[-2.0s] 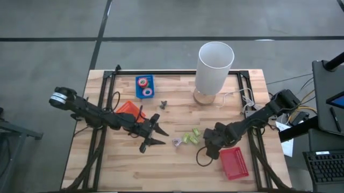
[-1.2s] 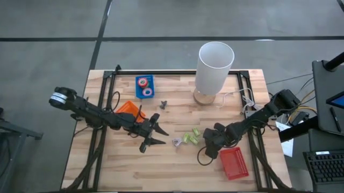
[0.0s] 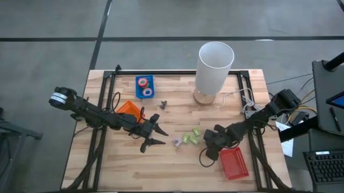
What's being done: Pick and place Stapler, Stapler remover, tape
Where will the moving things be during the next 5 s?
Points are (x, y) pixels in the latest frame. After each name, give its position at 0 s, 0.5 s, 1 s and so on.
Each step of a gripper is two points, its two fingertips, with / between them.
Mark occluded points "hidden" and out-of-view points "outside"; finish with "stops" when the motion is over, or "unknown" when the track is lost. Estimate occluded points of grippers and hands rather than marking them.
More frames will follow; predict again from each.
blue tape roll: hidden hidden (180, 139) (176, 133) (171, 132) (171, 131) (169, 130) (159, 116) (149, 98) (146, 90) hidden
robot's left gripper: (168, 136)/(166, 143) (169, 128)/(168, 136) (172, 126)/(171, 134) (174, 123)/(173, 132) (174, 122)/(174, 131) (174, 125)/(174, 127) (173, 123)/(173, 126) (161, 116)/(162, 118) (144, 88)/(145, 89) (143, 82)/(144, 83) (144, 90)/(145, 91)
robot's right gripper: (207, 145)/(208, 144) (189, 150)/(189, 148) (179, 145)/(179, 144) (174, 139)/(174, 137) (170, 137)/(170, 136) (170, 138)/(170, 135) (174, 139)/(174, 132) (182, 126)/(184, 118) stops

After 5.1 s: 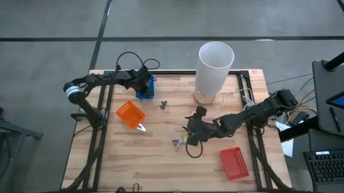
robot's left gripper: (144, 90)/(145, 91) (142, 89)/(145, 91) (143, 84)/(148, 88) (164, 106)/(166, 113) (163, 127)/(162, 135) stops
robot's right gripper: (182, 126)/(185, 118) (183, 126)/(185, 119) (183, 126)/(186, 119) (185, 126)/(188, 119) (192, 125)/(196, 120) (193, 128)/(198, 124) (193, 132)/(198, 128) (196, 133)/(198, 131) (200, 143)/(201, 140) (214, 161)/(215, 158) (230, 159)/(232, 156)

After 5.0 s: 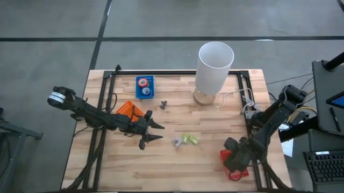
small green stapler: (193, 140) (193, 140) (193, 140) (193, 140) (193, 140) (193, 140) (193, 140) (193, 140) (193, 140) (194, 141) (202, 147)
robot's right gripper: (230, 159)/(232, 156) (228, 158)/(231, 155) (225, 158)/(229, 155) (225, 156)/(231, 152) (219, 158)/(223, 154) (197, 146)/(200, 140) (191, 142)/(196, 135) (191, 143)/(195, 136) (192, 142)/(195, 137) (193, 144)/(194, 141) (198, 149)/(199, 146)

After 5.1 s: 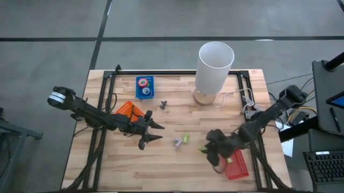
small green stapler: (204, 149) (225, 160) (228, 160) (227, 159) hidden (227, 159) hidden hidden (227, 159) stops
robot's right gripper: (202, 152)/(203, 149) (226, 167)/(228, 165) (231, 160)/(233, 158) (229, 158)/(231, 156) (225, 159)/(229, 156) (230, 164)/(234, 160) (221, 156)/(223, 153) (198, 150)/(200, 144) (187, 140)/(190, 128) (185, 142)/(187, 131) (184, 144)/(185, 134)

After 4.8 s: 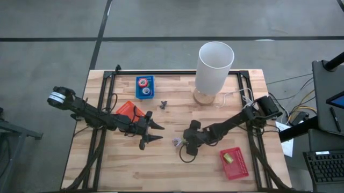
small green stapler: (186, 138) (186, 138) hidden (214, 157) (226, 158) (228, 159) stops
robot's right gripper: (183, 144)/(186, 133) (185, 144)/(186, 137) (193, 152)/(194, 144) (209, 167)/(210, 159) (224, 166)/(228, 158) (226, 162)/(230, 155) (226, 163)/(230, 154) (221, 160)/(224, 151) (195, 154)/(195, 143) (181, 147)/(181, 139) (176, 150)/(175, 143)

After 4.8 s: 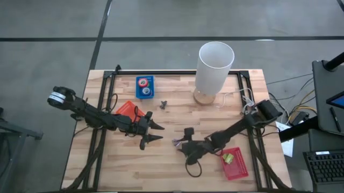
robot's left gripper: (164, 129)/(163, 137) (164, 130)/(163, 137) (164, 130)/(163, 137) (164, 130)/(163, 137) (164, 130)/(163, 138) (164, 133)/(162, 141) (173, 134)/(172, 142) (174, 132)/(174, 140) (175, 133)/(175, 141) (175, 136)/(175, 140) (175, 139)/(175, 140)

